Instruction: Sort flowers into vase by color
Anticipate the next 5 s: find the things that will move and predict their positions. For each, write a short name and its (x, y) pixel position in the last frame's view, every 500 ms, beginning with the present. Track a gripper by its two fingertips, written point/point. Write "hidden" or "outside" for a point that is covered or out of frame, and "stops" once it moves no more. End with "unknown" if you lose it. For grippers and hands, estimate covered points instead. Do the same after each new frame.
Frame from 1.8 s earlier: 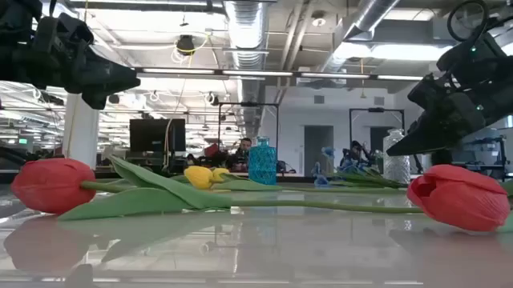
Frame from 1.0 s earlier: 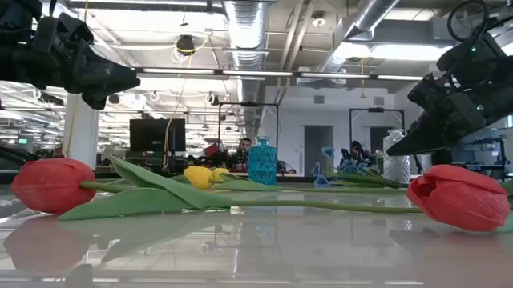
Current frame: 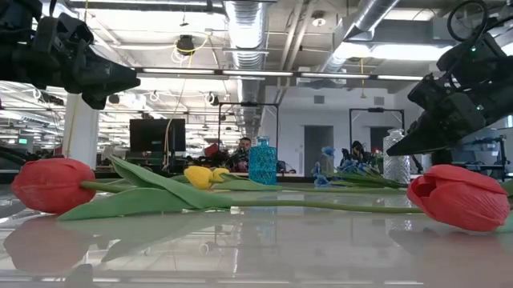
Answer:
blue flower bunch: (353, 174) (353, 174) (353, 174) (353, 174) (353, 174) (349, 163) (345, 152) (318, 101) (291, 49) (279, 47) (271, 59)
robot's left gripper: (138, 83)/(135, 78) (140, 82)/(138, 74) (142, 81)/(140, 73) (158, 94)/(155, 87) (153, 110)/(147, 102) (149, 86)/(140, 76) (153, 88)/(146, 79) (154, 90)/(146, 81) (159, 93)/(155, 85) (158, 101)/(154, 93) (156, 109)/(153, 102)
robot's right gripper: (389, 154)/(388, 155) (384, 145)/(383, 146) (363, 81)/(362, 84) (386, 143)/(389, 146) (391, 179)/(400, 178) (399, 193)/(407, 190) (384, 174)/(385, 174) (310, 78)/(310, 79) (274, 70)/(274, 71) (267, 86)/(267, 87) (266, 93)/(266, 93)

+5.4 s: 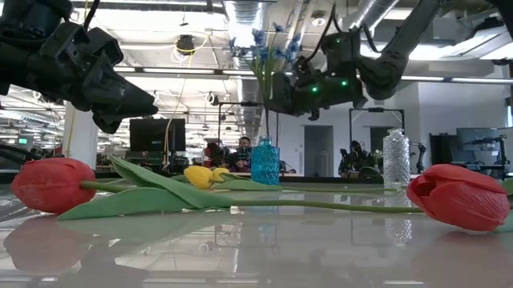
blue flower bunch: (265, 68) (266, 100) stops
blue flower bunch: hidden hidden hidden hidden hidden hidden hidden (16, 122) (61, 102) (89, 83) (101, 77)
robot's left gripper: (157, 109)/(153, 101) (156, 109)/(153, 101) (138, 116)/(133, 103) (83, 89)/(82, 76) outside outside outside outside (160, 89)/(161, 87) (193, 65)/(194, 62) (196, 69)/(196, 67)
robot's right gripper: (265, 107)/(266, 108) (267, 121)/(275, 125) (305, 111)/(312, 117) (303, 100)/(304, 107) (299, 96)/(296, 102) (299, 95)/(296, 101) (296, 90)/(293, 96) (294, 87)/(291, 94) (288, 32)/(270, 19) (262, 50)/(248, 23) (214, 80)/(205, 52)

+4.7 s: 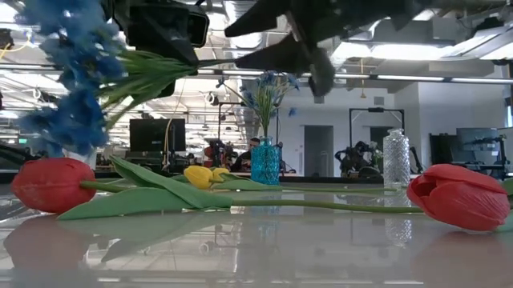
blue flower bunch: (98, 76) (103, 78) (112, 92) (257, 17) (225, 20) (210, 18) (204, 18) (204, 18) (204, 18) (207, 20) (203, 20)
robot's left gripper: (194, 68)/(195, 65) (196, 72)/(197, 69) (204, 54)/(204, 46) (208, 23)/(207, 18) outside (194, 10)/(193, 5) (196, 26)/(195, 21) (196, 19)/(194, 5) (213, 6)/outside (225, 2)/(225, 2) (226, 17)/(226, 17)
robot's right gripper: (236, 64)/(226, 35) (212, 89)/(205, 71) (228, 99)/(227, 97) outside (201, 21)/(201, 23) (198, 22)/(197, 26) (200, 26)/(200, 29) (201, 30)/(201, 33) (201, 31)/(200, 33) (201, 27)/(200, 33) (203, 20)/(198, 37)

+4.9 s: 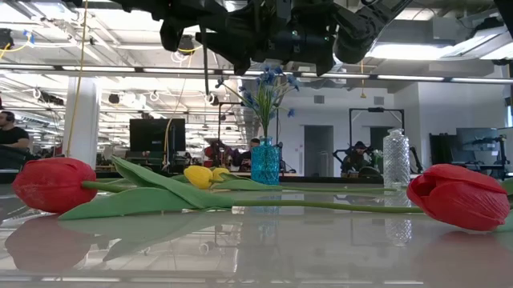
blue flower bunch: (203, 20) (204, 20) (228, 20) (272, 25) (283, 44) (277, 59) (267, 81) (263, 86) stops
robot's left gripper: (226, 15)/(226, 15) (226, 18)/(226, 16) (203, 36)/(206, 23) (171, 55)/(176, 46) (174, 88)/(180, 79) (175, 87)/(180, 78) (176, 85)/(181, 76) (176, 86)/(181, 76) (171, 106)/(176, 100) (170, 139)/(176, 139) (181, 130)/(186, 127)
robot's right gripper: (203, 20)/(198, 36) (200, 35)/(200, 38) (219, 36)/(218, 37) (282, 65)/(282, 65) (274, 89)/(275, 89) (272, 103)/(272, 103) (265, 119)/(269, 121) (266, 128)/(273, 131) (320, 112)/(322, 117) (419, 131)/(402, 135) (487, 160)/(449, 162)

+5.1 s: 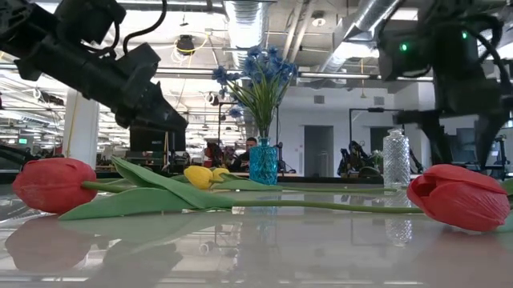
dark tulip: hidden hidden hidden (418, 68) (363, 55) (311, 48) (308, 54) (305, 55) (302, 56) (300, 59) (297, 67)
robot's right gripper: (486, 164)/(450, 167) (479, 192)/(446, 198) (483, 199)/(482, 199) (463, 149)/(463, 149) (324, 21)/(324, 21) (301, 57)/(301, 57) (297, 70)/(297, 70) (297, 74)/(297, 74) (291, 73)/(291, 73) (290, 79)/(290, 79) (290, 85)/(290, 86)

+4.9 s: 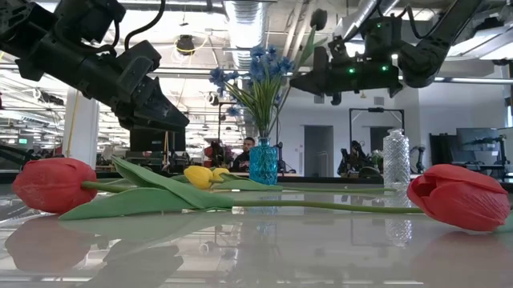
dark tulip: (298, 66) (292, 78) (286, 91) stops
dark tulip: hidden hidden hidden hidden hidden hidden hidden (166, 97) (175, 39) (168, 26) (206, 23)
robot's left gripper: (184, 128)/(188, 124) (184, 128)/(188, 124) (184, 128)/(188, 124) (183, 128)/(188, 123) (140, 155)/(152, 154) (124, 180)/(134, 182) (142, 175)/(144, 175) (174, 93)/(174, 93) outside outside outside
robot's right gripper: (290, 84)/(290, 84) (277, 97)/(278, 97) (276, 109)/(277, 110) (291, 109)/(297, 114) (323, 106)/(328, 112) (324, 107)/(326, 112) (327, 111)/(329, 116) (328, 111)/(331, 117) (328, 98)/(326, 108) outside outside

